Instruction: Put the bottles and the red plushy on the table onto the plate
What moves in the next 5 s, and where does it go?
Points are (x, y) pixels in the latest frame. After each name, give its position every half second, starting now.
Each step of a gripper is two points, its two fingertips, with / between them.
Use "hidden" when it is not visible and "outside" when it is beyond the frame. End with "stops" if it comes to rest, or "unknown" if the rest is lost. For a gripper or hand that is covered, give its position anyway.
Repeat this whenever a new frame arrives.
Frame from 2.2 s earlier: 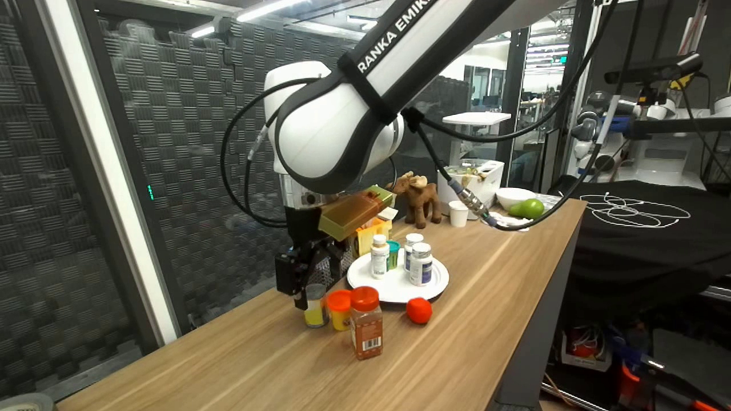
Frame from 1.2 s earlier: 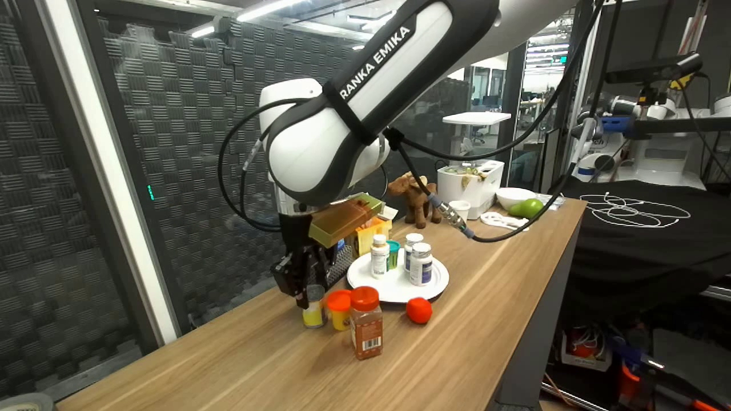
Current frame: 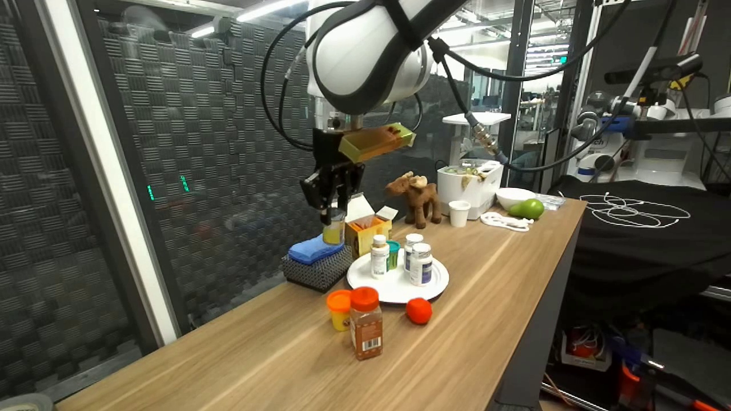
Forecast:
small can with yellow-green label: (333, 226) (374, 236) (386, 246) (396, 255) (403, 265) (404, 273) (404, 276) stops
gripper: (342, 215)/(328, 222) (381, 224)/(368, 231) (411, 239)/(399, 248) (414, 248)/(401, 257) (411, 252)/(398, 261) (412, 262)/(399, 271) (412, 263)/(397, 272) (413, 250)/(383, 268) (409, 231)/(377, 248) (407, 212)/(370, 231) (404, 247)/(365, 278)

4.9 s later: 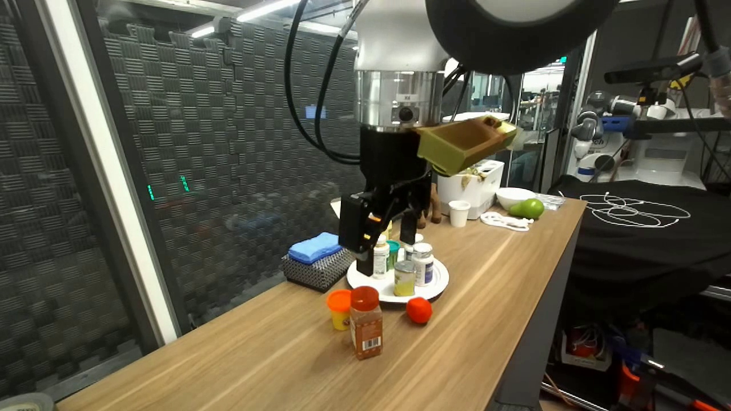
spice bottle with red cap: (365, 323) (365, 323) (365, 323) (365, 323) (365, 323) (366, 323) (367, 316) (367, 253) (378, 221) (394, 214) (401, 217)
gripper: (405, 242)/(367, 271) (396, 276)/(358, 310) (386, 285)/(349, 316) (378, 278)/(345, 302) (384, 279)/(347, 306) (382, 293)/(359, 312) (379, 294)/(360, 309) (380, 226)/(361, 238) (389, 191)/(370, 199) (407, 192)/(389, 199) (413, 198)/(396, 205)

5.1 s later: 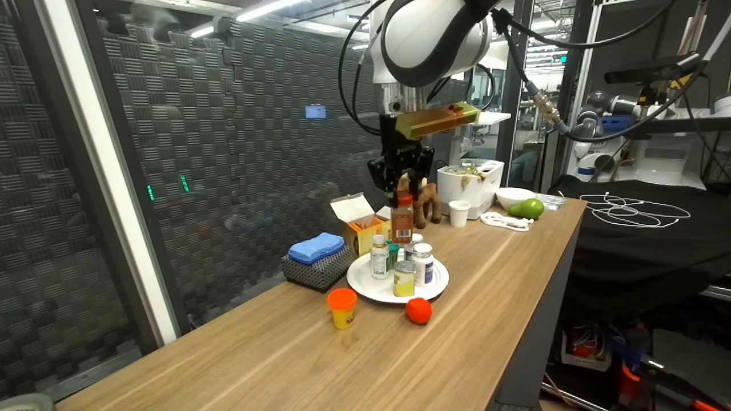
spice bottle with red cap: (402, 218) (399, 229) (398, 233) (397, 232) (397, 234) (397, 233) (397, 236) (398, 240) (399, 244) (399, 251) (398, 260)
gripper: (414, 199)/(396, 206) (411, 209)/(393, 215) (410, 215)/(391, 221) (409, 213)/(390, 218) (409, 214)/(391, 220) (408, 214)/(391, 220) (407, 212)/(390, 218) (410, 218)/(393, 223) (410, 225)/(393, 230) (409, 231)/(393, 237) (410, 241)/(394, 247)

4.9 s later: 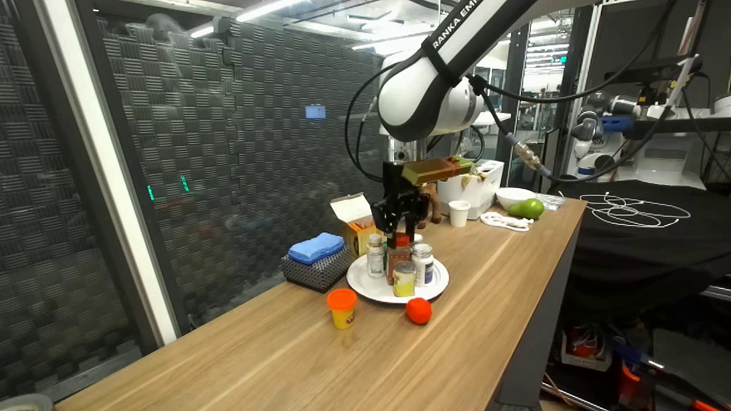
gripper: (410, 241)/(394, 247) (409, 230)/(384, 240) (403, 196)/(375, 210) (382, 209)/(349, 227) (382, 277)/(352, 310) (370, 290)/(342, 323) (356, 273)/(327, 299) (359, 276)/(328, 302) (353, 286)/(319, 313) (350, 294)/(328, 312) (349, 295)/(330, 310)

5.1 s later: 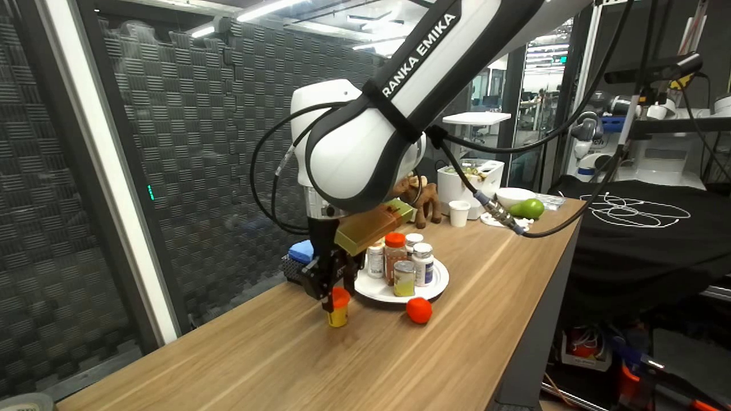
yellow tub with orange lid: (336, 307) (350, 291) (363, 275) (373, 267) (374, 272) stops
gripper: (349, 294)/(330, 309) (361, 265)/(342, 277) (381, 256)/(362, 267) (385, 256)/(365, 268) (386, 262)/(366, 273) (383, 260)/(362, 272) (382, 246)/(346, 264) (371, 229)/(335, 246) (374, 189)/(333, 207) (427, 189)/(388, 214) (436, 186)/(399, 211)

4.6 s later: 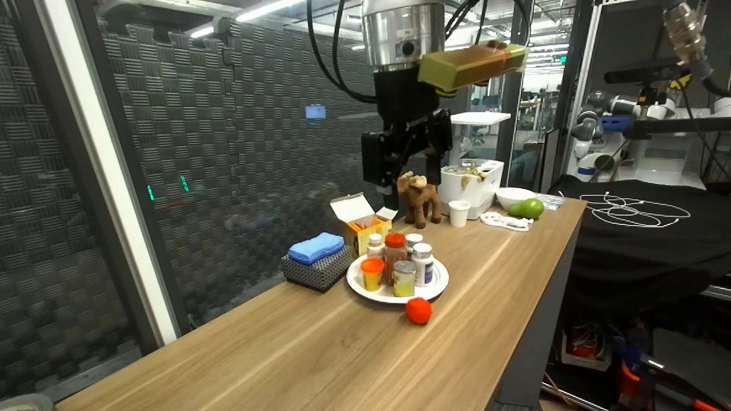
red plush ball: (419, 311) (419, 311) (419, 311) (419, 311) (417, 311) (407, 312) (403, 308) hidden hidden hidden hidden
gripper: (432, 183)/(394, 207) (435, 192)/(398, 216) (454, 252)/(414, 278) (452, 292)/(411, 311) (443, 305)/(402, 320) (423, 316)/(398, 325) (413, 325)/(412, 326) (431, 314)/(409, 325) (434, 303)/(392, 321) (420, 305)/(382, 322) (404, 317)/(381, 327)

